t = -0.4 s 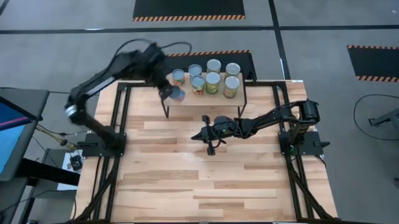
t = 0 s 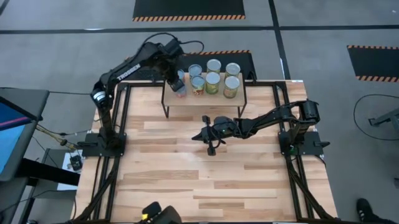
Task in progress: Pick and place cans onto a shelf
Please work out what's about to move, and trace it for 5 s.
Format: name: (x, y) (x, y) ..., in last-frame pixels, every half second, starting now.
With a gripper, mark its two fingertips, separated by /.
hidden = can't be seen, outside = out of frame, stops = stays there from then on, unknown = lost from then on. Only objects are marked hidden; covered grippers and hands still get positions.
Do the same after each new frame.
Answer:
robot's left gripper: (176, 83)/(176, 83) (175, 83)/(175, 84) (174, 83)/(175, 85) (173, 83)/(175, 86) (175, 82)/(176, 84) (178, 102)/(178, 102) (167, 118)/(167, 118) (156, 121)/(156, 121) stops
robot's right gripper: (192, 140)/(192, 139) (192, 140)/(192, 139) (192, 140)/(192, 139) (192, 140)/(192, 139) (194, 139)/(194, 138) (215, 130)/(215, 130) (234, 128)/(234, 127) (241, 127)/(241, 127) (246, 122)/(246, 122) (251, 116)/(251, 116) (253, 109)/(253, 109)

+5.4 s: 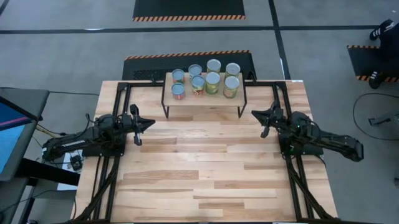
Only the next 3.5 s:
robot's left gripper: (156, 122)/(156, 122) (160, 126)/(160, 126) (160, 129)/(160, 130) (160, 129)/(160, 130) (157, 123)/(157, 124) stops

